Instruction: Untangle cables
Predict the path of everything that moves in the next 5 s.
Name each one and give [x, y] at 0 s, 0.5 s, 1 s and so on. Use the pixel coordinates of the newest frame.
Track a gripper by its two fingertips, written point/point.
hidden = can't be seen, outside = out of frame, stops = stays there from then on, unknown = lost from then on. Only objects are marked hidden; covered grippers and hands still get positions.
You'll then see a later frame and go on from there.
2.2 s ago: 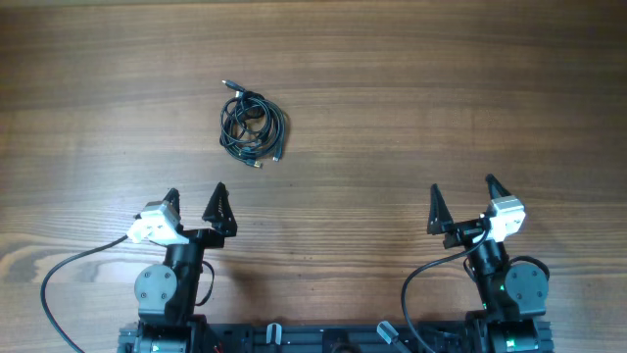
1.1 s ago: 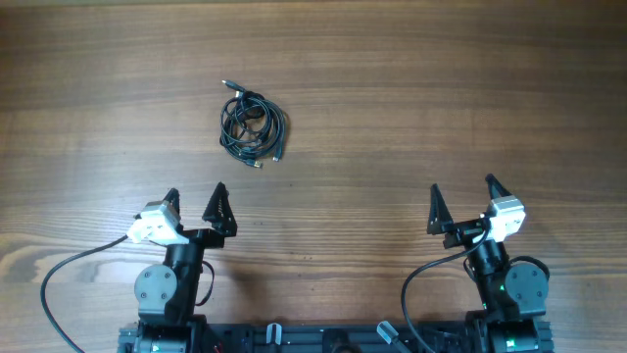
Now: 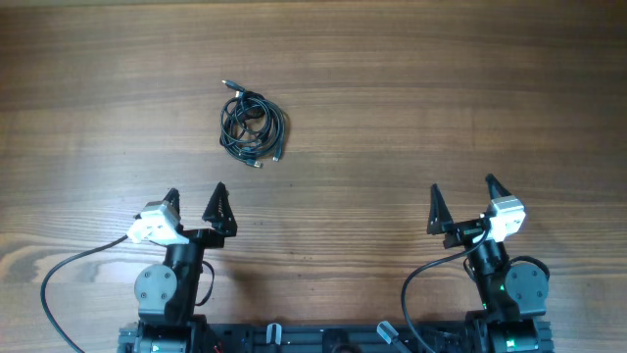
robot's left gripper: [176, 190]/[219, 184] [176, 190]/[219, 184] [176, 190]/[219, 184] [167, 180]/[212, 177] [126, 163]/[179, 158] [180, 95]/[229, 73] [244, 97]/[244, 97] [243, 102]/[249, 99] [244, 101]/[252, 98] [240, 108]/[250, 104] [245, 116]/[245, 116]

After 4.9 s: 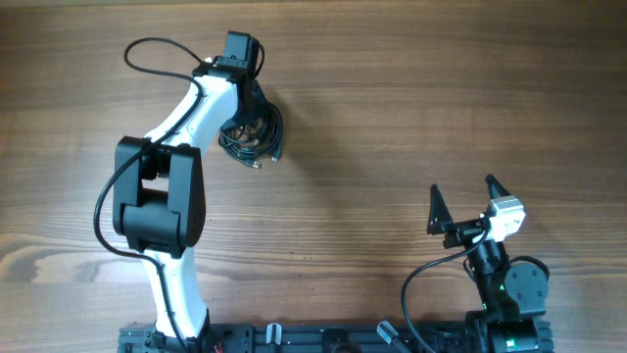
tangled black cable bundle: [251, 127] [260, 115] [273, 96] [291, 105] [315, 124] [315, 123] [317, 131] [333, 148] [330, 152] [326, 156] [328, 161]
robot's left gripper: [246, 114]/[246, 114] [256, 104]/[256, 103] [247, 79]/[247, 79] [281, 97]/[281, 97] [306, 107]/[306, 107] [305, 107]/[306, 107] [308, 116]/[309, 116] [326, 130]/[326, 130] [323, 133]/[323, 133] [320, 139]/[320, 139] [328, 149]/[328, 149]
robot's right gripper: [434, 186]/[486, 176] [434, 186]/[486, 176] [434, 186]/[486, 176] [435, 186]/[486, 176] [431, 187]/[477, 178] [407, 182]/[442, 160] [383, 139]/[387, 138] [364, 151]/[367, 148] [366, 137]/[366, 137] [363, 139]/[367, 135] [353, 148]/[358, 142]

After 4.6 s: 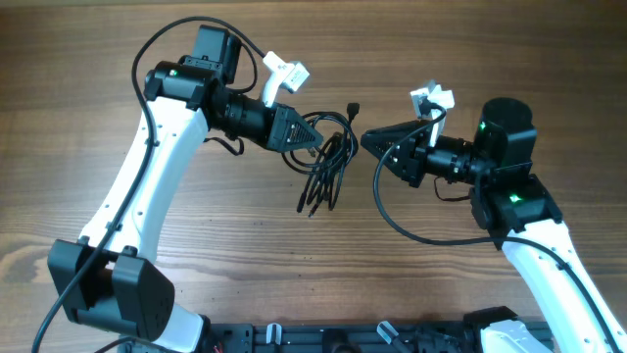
tangled black cable bundle: [324, 157] [328, 162] [332, 166] [334, 166] [336, 163] [310, 145] [300, 145] [323, 163] [339, 168] [348, 170] [350, 170]
robot's left gripper: [320, 140]/[320, 140] [329, 150]/[329, 150] [331, 149]/[331, 149] [329, 150]/[330, 150] [329, 148]/[330, 148] [307, 129]/[307, 129] [277, 124]/[278, 124] [316, 149]/[316, 149] [325, 149]/[325, 149] [331, 154]/[332, 154] [336, 155]/[336, 155]
robot's right gripper: [363, 139]/[367, 135] [355, 148]/[361, 142] [353, 133]/[359, 127] [354, 143]/[359, 137] [357, 133]/[358, 132] [384, 129]/[385, 129] [412, 127]/[416, 126] [368, 156]/[379, 145] [367, 152]/[380, 139] [368, 141]/[379, 131] [363, 142]/[374, 131]

